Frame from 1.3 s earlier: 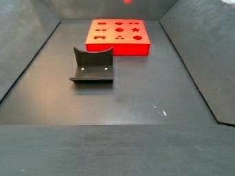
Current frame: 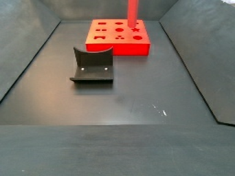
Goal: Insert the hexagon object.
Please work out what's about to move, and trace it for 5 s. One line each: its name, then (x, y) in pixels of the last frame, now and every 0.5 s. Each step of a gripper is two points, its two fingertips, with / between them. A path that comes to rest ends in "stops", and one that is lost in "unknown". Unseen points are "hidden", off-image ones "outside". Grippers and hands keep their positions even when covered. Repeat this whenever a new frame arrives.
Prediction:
red hexagonal peg: (133, 10) (135, 12) (139, 14) (138, 16) (137, 18) (140, 13) (139, 15) (139, 17) (141, 19) (139, 21) (138, 23)
robot gripper: outside outside outside outside (133, 10)/(143, 10) outside outside (134, 10)/(145, 10) (136, 12)/(147, 12) (134, 15)/(146, 14) (133, 17)/(145, 16)

